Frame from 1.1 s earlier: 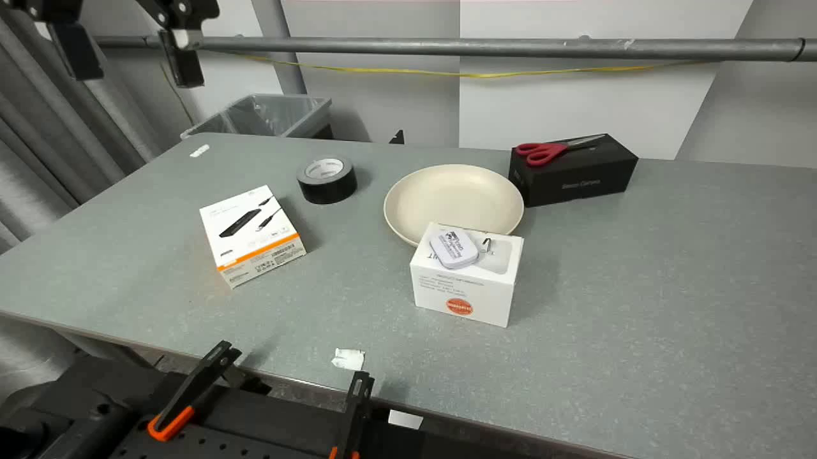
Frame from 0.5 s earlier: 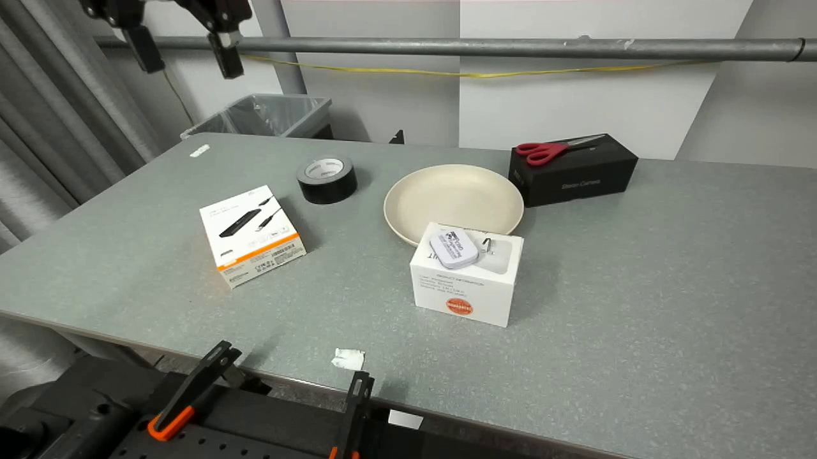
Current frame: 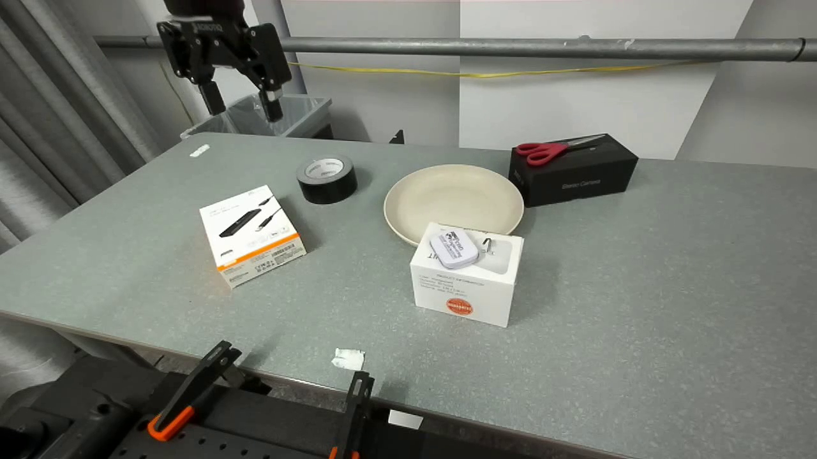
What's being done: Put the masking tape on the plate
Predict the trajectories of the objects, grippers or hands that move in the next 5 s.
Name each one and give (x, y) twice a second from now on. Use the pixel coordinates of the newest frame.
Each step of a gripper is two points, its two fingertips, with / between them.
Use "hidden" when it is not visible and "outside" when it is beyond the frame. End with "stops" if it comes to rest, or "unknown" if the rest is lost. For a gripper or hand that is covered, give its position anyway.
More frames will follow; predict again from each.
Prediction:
black tape roll: (327, 180) (327, 180) (327, 180) (327, 179) (329, 175) (345, 166) (374, 154) (405, 146) (435, 179) (442, 191) (443, 190)
robot gripper: (218, 112)/(273, 120) (236, 112)/(288, 121) (281, 136)/(323, 145) (325, 161)/(357, 170) (335, 165)/(352, 170) (355, 161)/(364, 166) (385, 149)/(395, 155) (415, 140)/(427, 148) (446, 174)/(455, 186) (450, 183)/(461, 197) (449, 180)/(465, 195)

